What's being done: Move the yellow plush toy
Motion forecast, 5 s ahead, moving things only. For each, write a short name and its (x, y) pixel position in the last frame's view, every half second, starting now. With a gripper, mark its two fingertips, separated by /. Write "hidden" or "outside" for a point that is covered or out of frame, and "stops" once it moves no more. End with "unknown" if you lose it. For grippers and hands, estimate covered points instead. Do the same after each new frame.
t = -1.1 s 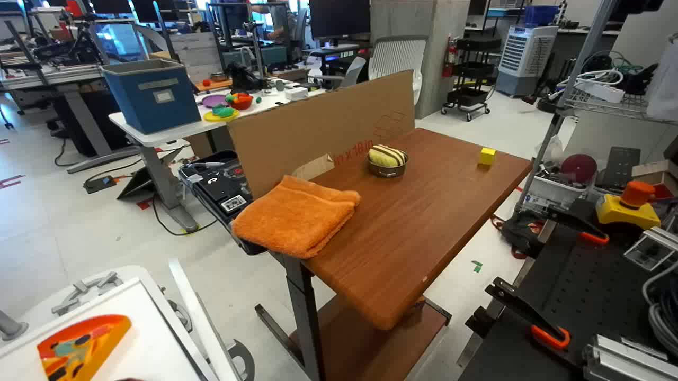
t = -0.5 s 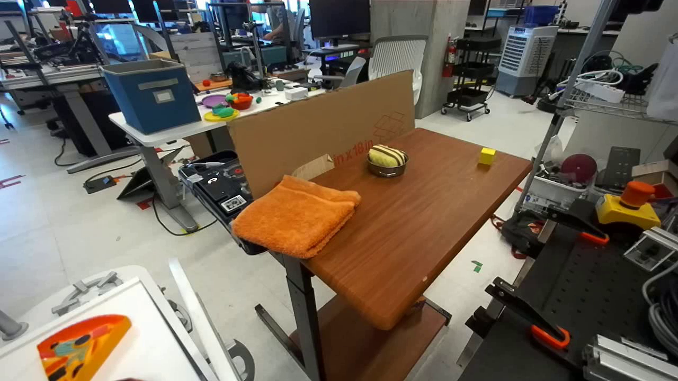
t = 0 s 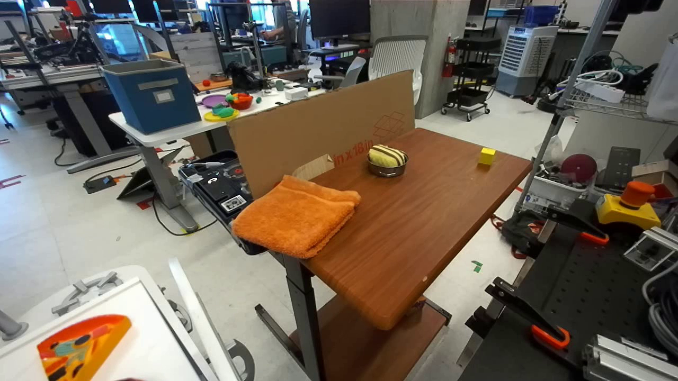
small yellow cube: (486, 157) (486, 157) (486, 157) (486, 157) (486, 157) (486, 157) (486, 157) (478, 147) (445, 134) (429, 135) (421, 139)
gripper: (646, 10)/(630, 13) (645, 11)/(629, 14) (588, 30)/(569, 39) (541, 87)/(522, 99) (514, 126)/(496, 137) (500, 143)/(484, 156) (489, 155)/(480, 164) (481, 150)/(476, 155) (444, 130)/(438, 134) (423, 139)/(417, 143) (431, 127)/(415, 137)

